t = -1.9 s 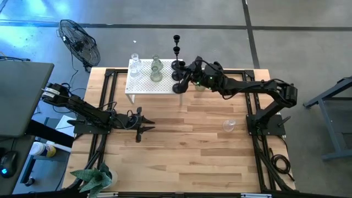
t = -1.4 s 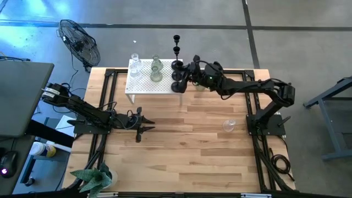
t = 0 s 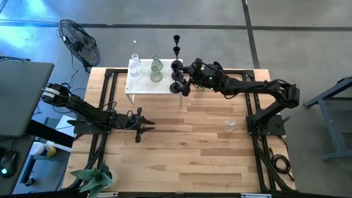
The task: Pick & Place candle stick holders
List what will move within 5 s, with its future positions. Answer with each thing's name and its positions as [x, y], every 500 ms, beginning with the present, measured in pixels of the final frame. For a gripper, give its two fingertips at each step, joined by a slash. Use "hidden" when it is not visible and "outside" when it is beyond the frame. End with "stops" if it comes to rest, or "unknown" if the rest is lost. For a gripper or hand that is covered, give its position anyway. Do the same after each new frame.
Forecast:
green glass candlestick holder: [201, 85] [201, 85] [201, 85] [201, 85] [201, 85] [202, 90] [203, 95] hidden hidden hidden [163, 124]
robot's right gripper: [174, 75]/[178, 68] [195, 88]/[197, 85] [203, 84]/[206, 82] [199, 80]/[206, 75] [197, 82]/[204, 78] [198, 84]/[201, 81] [195, 111]/[198, 107] [169, 117]/[172, 113] [162, 118]/[165, 114] [159, 121]/[163, 114] [173, 123]/[175, 120]

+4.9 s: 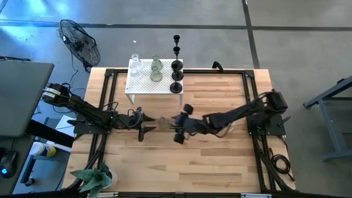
green glass candlestick holder: [163, 124] [163, 124] [162, 123] [161, 119] [157, 100] [154, 84] stops
robot's left gripper: [155, 121]/[156, 127] [161, 117]/[164, 127] [166, 116]/[168, 124] [165, 115]/[167, 120] [156, 88]/[159, 93] [153, 75]/[157, 79] [155, 75]/[158, 79] [155, 75]/[159, 80] [155, 75]/[159, 80] [154, 74]/[159, 81] [149, 71]/[154, 79]
robot's right gripper: [169, 122]/[171, 117] [184, 123]/[184, 122] stops

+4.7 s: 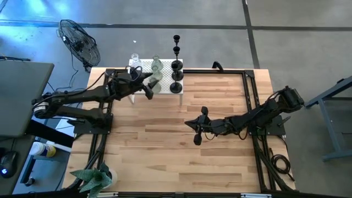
robot's left gripper: [153, 73]/[158, 80] [151, 87]/[153, 93] [156, 126]/[156, 127] [158, 128]/[158, 129] [158, 128]/[158, 129] [158, 128]/[158, 129] [152, 119]/[152, 119] [149, 112]/[149, 112] [149, 112]/[149, 112] [149, 113]/[149, 114] [149, 121]/[149, 121]
robot's right gripper: [185, 123]/[185, 123] [185, 127]/[185, 127] [210, 141]/[210, 140] [230, 132]/[235, 130] [227, 122]/[235, 119] [225, 121]/[229, 119] [194, 130]/[197, 126] [159, 129]/[160, 123] [155, 126]/[155, 121] [154, 128]/[155, 118] [180, 127]/[181, 126]

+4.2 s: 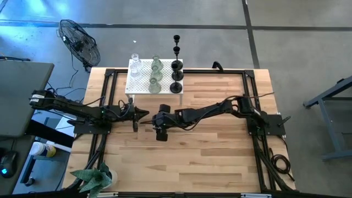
clear glass candlestick holder: hidden hidden hidden [158, 127] [158, 127] [158, 127] [147, 113] [136, 99] [131, 90] [132, 85] [133, 84]
robot's left gripper: [149, 112]/[149, 112] [149, 116]/[149, 116] [146, 127]/[146, 129] [150, 123]/[152, 133] [156, 118]/[161, 128] [160, 120]/[162, 126] [153, 112]/[155, 117] [136, 94]/[139, 98] [129, 83]/[133, 86] [130, 78]/[134, 81] [131, 77]/[136, 80]
robot's right gripper: [153, 128]/[155, 119] [166, 126]/[167, 119] [185, 126]/[185, 125] stops

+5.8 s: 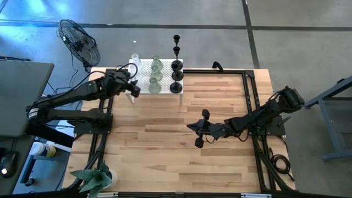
robot's left gripper: [132, 77]/[137, 80] [132, 77]/[137, 80] [131, 76]/[137, 81] [131, 73]/[138, 79] [135, 77]/[139, 82] [150, 112]/[150, 112] [147, 112]/[147, 112] [140, 109]/[140, 109] [138, 106]/[138, 106] [139, 101]/[139, 101] [139, 101]/[139, 101]
robot's right gripper: [187, 126]/[187, 126] [187, 126]/[187, 126] [187, 126]/[187, 126] [187, 126]/[187, 126] [186, 128]/[186, 128] [193, 127]/[193, 127] [212, 120]/[212, 120] [217, 117]/[217, 117] [222, 109]/[222, 109] [222, 103]/[222, 103] [223, 99]/[223, 99]

